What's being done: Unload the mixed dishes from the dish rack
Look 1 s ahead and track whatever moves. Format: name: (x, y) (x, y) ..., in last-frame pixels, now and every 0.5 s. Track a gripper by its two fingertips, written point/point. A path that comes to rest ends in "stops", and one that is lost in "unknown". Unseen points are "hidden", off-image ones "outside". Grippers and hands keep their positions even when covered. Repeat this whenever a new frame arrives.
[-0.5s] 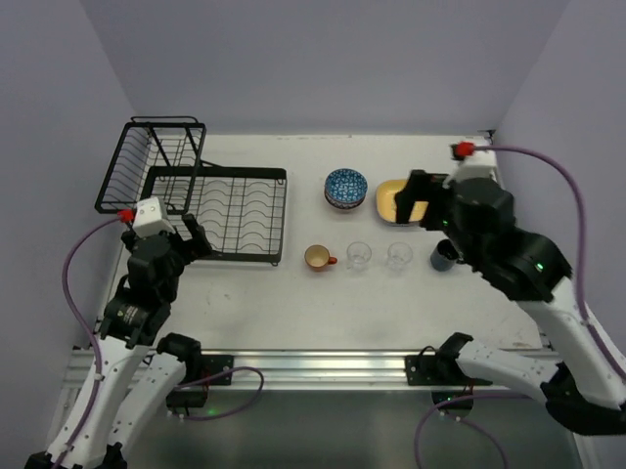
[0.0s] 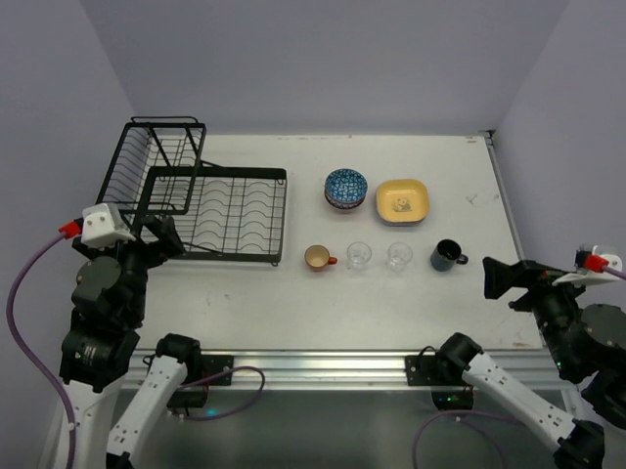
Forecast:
robot's left gripper: (128, 229)/(170, 217) (126, 241)/(169, 232) (130, 242)/(173, 233)
robot's right gripper: (487, 255)/(531, 259) (501, 269)/(544, 273) (498, 267)/(541, 270)

